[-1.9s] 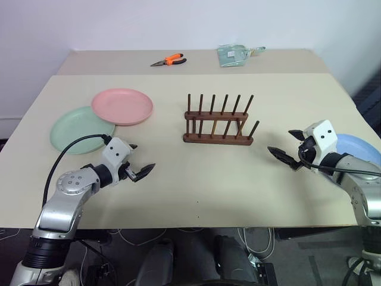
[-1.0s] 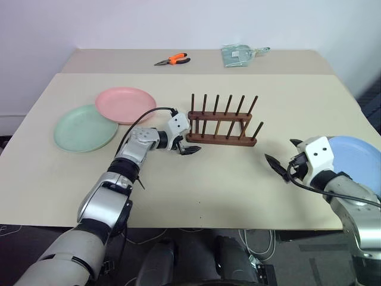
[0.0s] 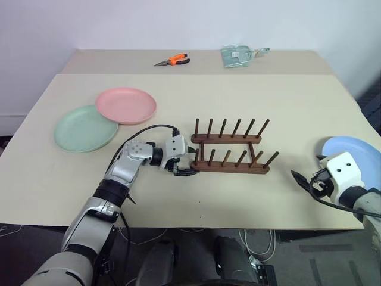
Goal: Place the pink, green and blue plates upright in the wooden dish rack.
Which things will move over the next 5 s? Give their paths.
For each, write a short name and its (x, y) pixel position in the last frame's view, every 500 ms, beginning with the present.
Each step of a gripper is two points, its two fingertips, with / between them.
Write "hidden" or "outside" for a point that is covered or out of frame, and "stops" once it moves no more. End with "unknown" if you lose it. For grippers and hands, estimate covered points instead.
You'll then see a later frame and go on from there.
wooden dish rack: (232, 149) (234, 149) (233, 129) (229, 124) stops
pink plate: (125, 106) (125, 106) (125, 106) (125, 106) (148, 100) (177, 92) (205, 85) (215, 88) (213, 87) (227, 80) (246, 72)
left gripper: (197, 151)/(200, 172) (200, 168)/(202, 174) (200, 149)/(201, 152) (121, 92)/(145, 91) (123, 76)/(146, 75) (151, 72)/(163, 72) (178, 68)/(181, 69) (187, 68)/(190, 69) (185, 69)/(188, 70) (188, 83)/(193, 89) (189, 107)/(199, 123)
right gripper: (316, 156)/(291, 170) (271, 171)/(264, 176) (261, 153)/(257, 155) (253, 150)/(238, 163) (242, 135)/(225, 155) (230, 114)/(215, 141) (219, 94)/(205, 127) (216, 98)/(205, 130) (219, 104)/(208, 137) (227, 101)/(218, 125) (245, 90)/(240, 101)

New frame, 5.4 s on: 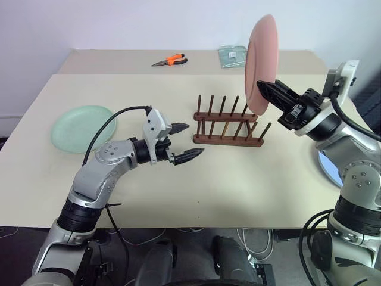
pink plate: (261, 65) (264, 88) (266, 103) stops
green plate: (83, 129) (83, 129) (83, 129) (86, 128) (95, 121) (165, 73) (185, 64) (206, 66) (235, 73) (237, 95) (237, 103)
left gripper: (190, 126)/(204, 150) (200, 133)/(214, 159) (160, 125)/(181, 140) (50, 123)/(79, 120) (63, 137)/(71, 135) (128, 76)/(131, 76) (138, 54)/(150, 47) (146, 75)/(165, 75) (175, 122)/(193, 140) (188, 130)/(205, 151) (197, 136)/(212, 158)
right gripper: (260, 80)/(257, 82) (273, 82)/(264, 85) (279, 69)/(260, 83) (216, 94)/(200, 128) (183, 123)/(173, 158) (184, 104)/(178, 136) (188, 98)/(186, 116) (204, 91)/(204, 95) (228, 86)/(225, 87) (242, 82)/(225, 88) (318, 75)/(289, 87)

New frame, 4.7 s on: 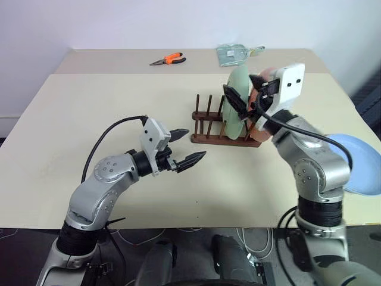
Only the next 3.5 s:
blue plate: (354, 165) (354, 165) (356, 163) (372, 97) (243, 21) (207, 74) (205, 98) (208, 101)
left gripper: (190, 130)/(207, 152) (201, 139)/(216, 162) (211, 144)/(224, 169) (201, 141)/(215, 164) (157, 124)/(173, 141) (152, 126)/(169, 143) (155, 129)/(172, 146) (153, 133)/(169, 149)
right gripper: (249, 75)/(223, 85) (363, 74)/(333, 88) (339, 156)/(335, 160) (356, 101)/(351, 104) (263, 0)/(258, 0) (211, 48)/(207, 49) (227, 62)/(219, 65) (312, 80)/(283, 95)

